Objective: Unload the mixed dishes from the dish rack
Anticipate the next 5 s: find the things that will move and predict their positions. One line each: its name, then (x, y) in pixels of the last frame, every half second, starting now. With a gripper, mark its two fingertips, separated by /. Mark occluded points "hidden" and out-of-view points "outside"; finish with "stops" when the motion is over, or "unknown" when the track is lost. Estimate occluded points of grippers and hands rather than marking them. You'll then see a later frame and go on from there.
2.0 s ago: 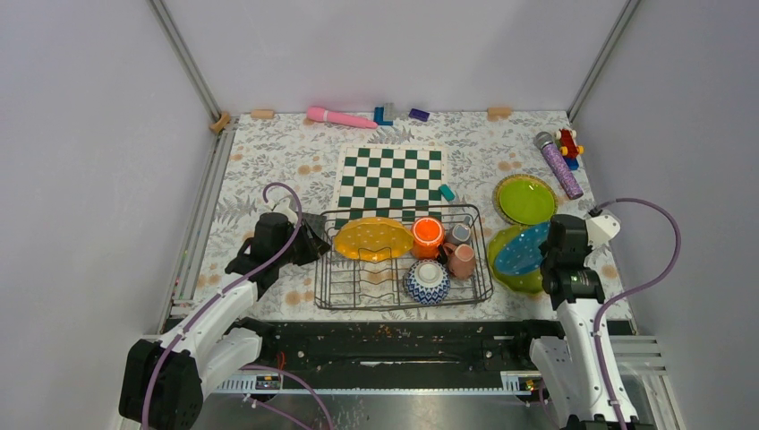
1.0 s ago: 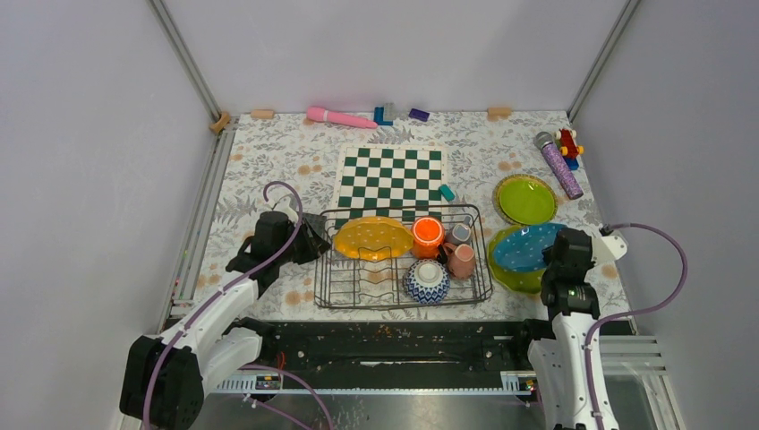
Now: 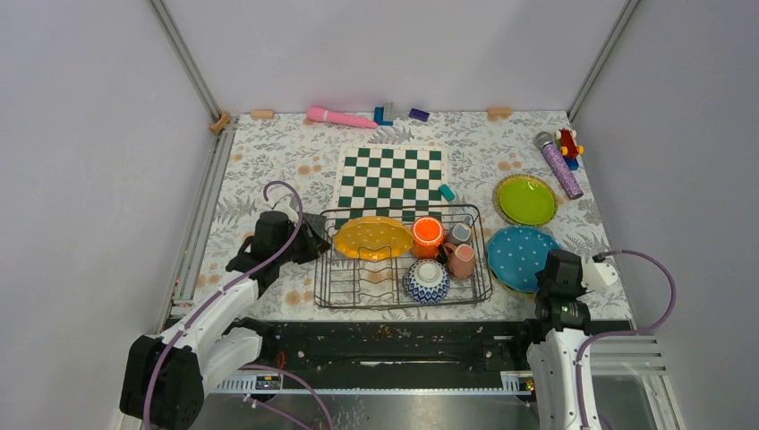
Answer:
robot's right gripper: (550, 272)/(558, 285) (546, 266)/(562, 292) (541, 254)/(562, 284) (531, 254)/(553, 281) (540, 247)/(561, 276) (520, 204)/(550, 219) (417, 240)/(433, 209) (394, 243)/(393, 207) (384, 247)/(380, 216) (380, 250)/(376, 226) (379, 240)/(378, 230)

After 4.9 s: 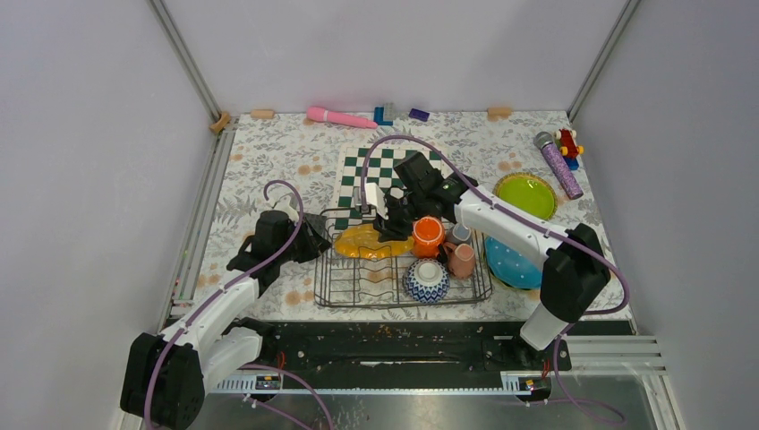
yellow dotted plate: (372, 241) (376, 239) (385, 230) (402, 205) (449, 194) (517, 210) (535, 231) (535, 244) (533, 245) (531, 247) (527, 249)
robot's right gripper: (379, 241)/(378, 230) (380, 235)/(379, 225) (379, 209)/(382, 199) (417, 172)/(423, 170) (475, 176)/(480, 179) (550, 202)/(555, 208) (566, 229)/(572, 237) (563, 241)/(569, 248) (560, 244)/(565, 251) (559, 249)/(563, 256) (556, 254)/(561, 264)

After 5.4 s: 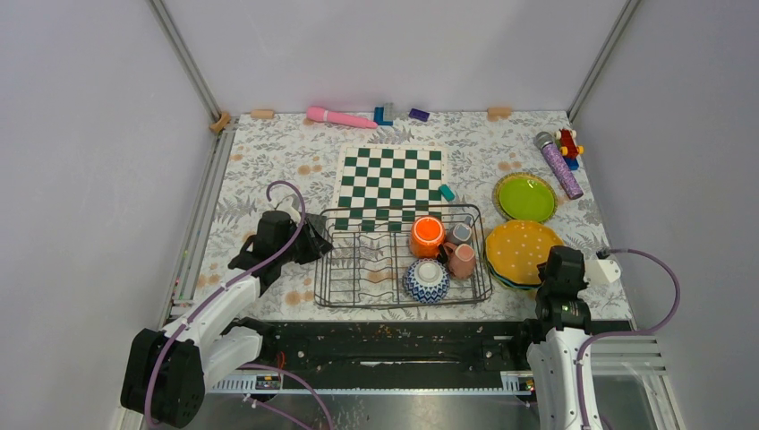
robot's left gripper: (327, 247)/(331, 246) (327, 247)/(331, 246) (325, 250)/(332, 247) (315, 253)/(340, 245) (302, 244)/(329, 232) (277, 209)/(306, 194) (281, 220)/(310, 206) (286, 226)/(315, 212) stops
robot's right gripper: (552, 262)/(559, 274) (550, 253)/(564, 277) (553, 244)/(573, 276) (544, 228)/(571, 254) (482, 215)/(515, 218) (420, 224)/(452, 210) (411, 230)/(442, 215) (411, 235)/(441, 221) stops

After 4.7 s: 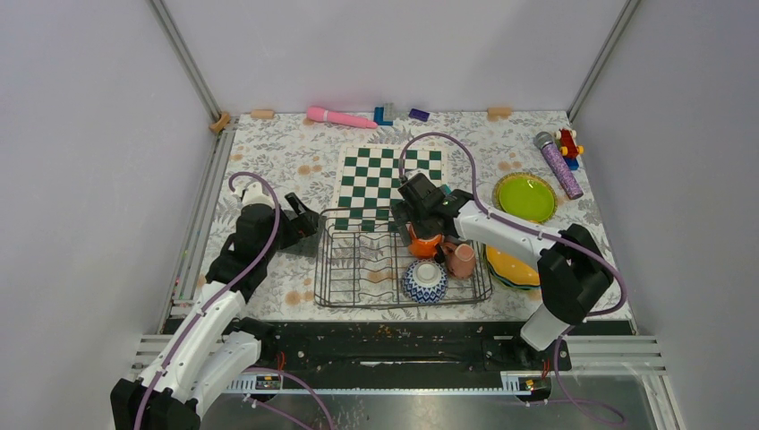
orange mug: (427, 238) (427, 237) (425, 231) (421, 214) (409, 194) (397, 195) (396, 195) (398, 195) (387, 198) (359, 197) (281, 188)
robot's left gripper: (288, 227)/(317, 214) (287, 227)/(316, 213) (291, 226)/(319, 214) (312, 218)/(336, 210) (371, 221)/(382, 224) (393, 220)/(396, 222) (397, 217)/(397, 217) (396, 218)/(396, 218) (388, 223)/(389, 224) (355, 216)/(358, 216) (273, 210)/(277, 208)
robot's right gripper: (409, 237)/(440, 225) (411, 238)/(441, 227) (412, 227)/(444, 218) (415, 210)/(444, 208) (411, 187)/(425, 189) (401, 185)/(410, 193) (402, 184)/(407, 193) (404, 185)/(409, 195) (410, 195)/(417, 202) (422, 189)/(431, 194) (425, 201)/(447, 203)

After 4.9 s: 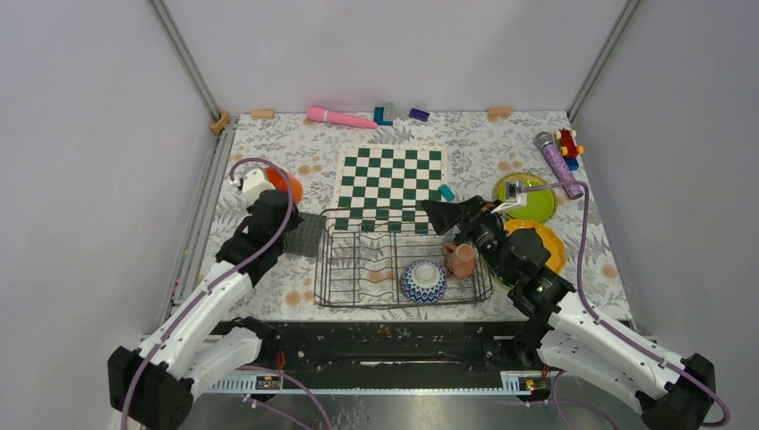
robot's left gripper: (286, 207)/(290, 205) (251, 220)/(254, 216) (262, 224)/(265, 221) (263, 222)/(266, 219) (261, 222)/(270, 213) (258, 221)/(281, 196) (269, 204)/(293, 183) (285, 203)/(310, 190) stops
robot's right gripper: (424, 200)/(444, 202) (431, 204)/(456, 206) (434, 203)/(462, 206) (437, 202)/(466, 204) (442, 200)/(471, 204) (444, 207)/(475, 209) (439, 224)/(475, 220) (438, 228)/(473, 224) (441, 230)/(475, 228) stops

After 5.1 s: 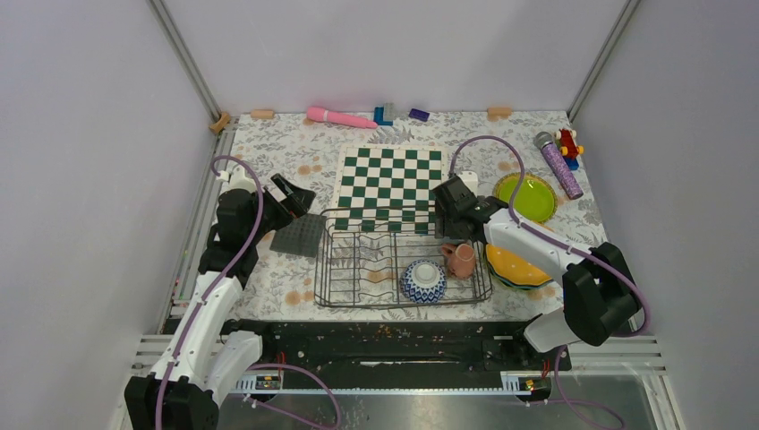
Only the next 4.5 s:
grey-blue mug: (459, 235) (457, 236) (453, 239) (445, 238) (434, 233) (419, 219) (414, 210) (417, 220) stops
robot's left gripper: (288, 206)/(313, 192) (288, 206)/(313, 192) (288, 206)/(313, 192) (290, 207)/(314, 193) (296, 205)/(320, 193) (341, 201)/(358, 212) (364, 206)/(376, 235) (373, 197)/(378, 229) (393, 191)/(395, 218) (411, 202)/(411, 205)
robot's right gripper: (444, 231)/(470, 231) (445, 232)/(468, 232) (443, 233)/(467, 231) (438, 230)/(461, 228) (428, 232)/(448, 230) (414, 208)/(418, 217) (419, 191)/(410, 209) (421, 204)/(413, 220) stops

